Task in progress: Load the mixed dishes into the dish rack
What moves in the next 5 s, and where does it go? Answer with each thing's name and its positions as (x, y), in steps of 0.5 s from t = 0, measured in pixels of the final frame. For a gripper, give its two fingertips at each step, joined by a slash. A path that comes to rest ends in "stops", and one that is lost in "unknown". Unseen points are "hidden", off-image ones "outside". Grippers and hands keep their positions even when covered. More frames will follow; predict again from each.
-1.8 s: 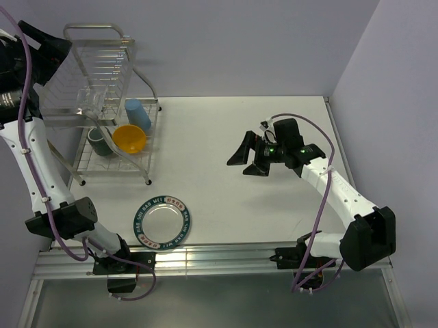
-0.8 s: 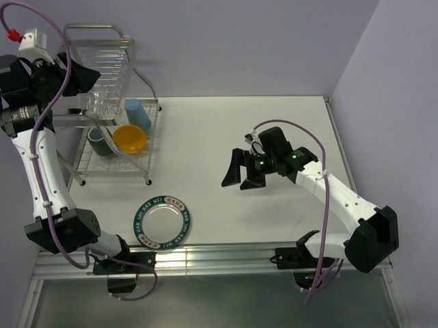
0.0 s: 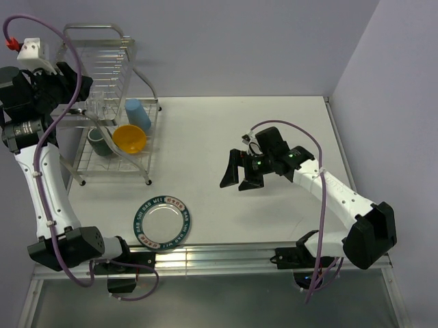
clear drinking glass: (91, 100) (91, 100) (91, 100) (91, 100) (91, 100) (91, 100) (90, 99) (87, 93) (87, 89) (88, 87) (89, 85)
robot's left gripper: (76, 80)/(91, 79) (84, 94)/(100, 93) (64, 93)/(77, 84) (62, 92)/(82, 74) (67, 94)/(90, 77) (77, 92)/(101, 80) (72, 93)/(96, 79) (58, 92)/(75, 74) (71, 86)/(84, 70) (75, 91)/(91, 70) (75, 90)/(90, 69)
robot's right gripper: (221, 185)/(238, 189) (219, 187)/(237, 191) (219, 187)/(237, 190) (219, 180)/(236, 185) (218, 177)/(234, 182) (223, 173)/(238, 180) (227, 168)/(241, 176) (227, 167)/(241, 175) (228, 163)/(241, 172) stops

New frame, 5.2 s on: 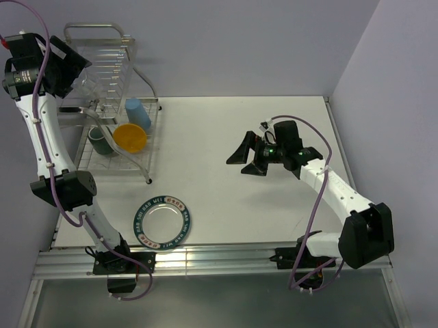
clear drinking glass: (89, 85) (88, 82) (89, 77) (89, 74) stops
white plate with green rim: (162, 222) (162, 222) (162, 222) (162, 222) (162, 222) (162, 222) (162, 222) (162, 221) (178, 179) (173, 96) (141, 73)
robot's left gripper: (75, 84)/(90, 63) (76, 79)/(89, 57) (78, 74)/(90, 52) (73, 65)/(83, 43) (46, 53)/(54, 26) (61, 76)/(73, 56) (82, 102)/(99, 90) (87, 103)/(103, 93) (86, 91)/(97, 83) (68, 94)/(74, 83) (62, 83)/(55, 73)
robot's right gripper: (228, 161)/(241, 171) (227, 161)/(241, 170) (227, 159)/(241, 169) (227, 159)/(241, 168) (225, 160)/(241, 167) (199, 205)/(214, 208) (182, 222)/(192, 223) (184, 221)/(184, 221) (206, 187)/(206, 187) (206, 93)/(206, 93) (172, 79)/(172, 79)

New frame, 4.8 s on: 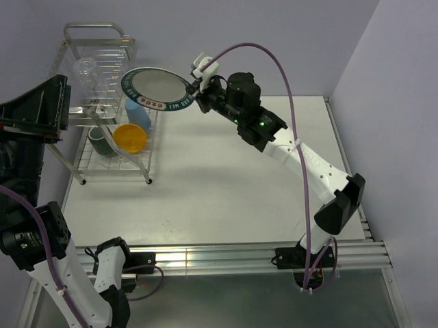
white plate with green rim: (158, 89) (120, 54) (86, 68) (62, 71) (60, 80) (61, 83) (64, 88) (65, 92) (66, 96) (66, 96) (64, 100)
robot's left gripper: (65, 85)/(59, 74) (63, 84)/(55, 73) (52, 79)/(44, 71) (53, 81)/(46, 74) (55, 84)/(47, 75) (56, 84)/(47, 75) (57, 86)/(47, 77) (58, 88)/(48, 78) (60, 90)/(50, 79) stops
robot's right gripper: (187, 87)/(187, 87) (161, 56)/(161, 56) (119, 67)/(119, 67) (102, 73)/(102, 73) (100, 83)/(100, 83) (100, 84)/(100, 84) (102, 89)/(102, 89) (104, 93)/(104, 93) (102, 96)/(102, 95) (102, 96)/(102, 95) (99, 99)/(104, 94)

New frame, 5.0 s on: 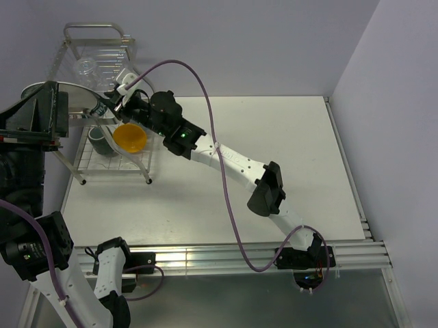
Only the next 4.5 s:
robot's left gripper: (62, 91)/(50, 79) (63, 92)/(51, 79) (83, 93)/(83, 75) (161, 88)/(171, 71) (186, 123)/(212, 119) (159, 171)/(181, 169) (160, 180)/(177, 178) (162, 190)/(176, 185) (163, 201)/(170, 191) (164, 205)/(171, 194)
robot's right gripper: (99, 99)/(104, 94) (95, 104)/(107, 89) (107, 101)/(121, 84) (184, 94)/(202, 85) (213, 149)/(235, 143) (223, 181)/(242, 177) (225, 191)/(242, 187) (230, 196)/(246, 195) (240, 201)/(250, 199) (245, 204)/(256, 208)

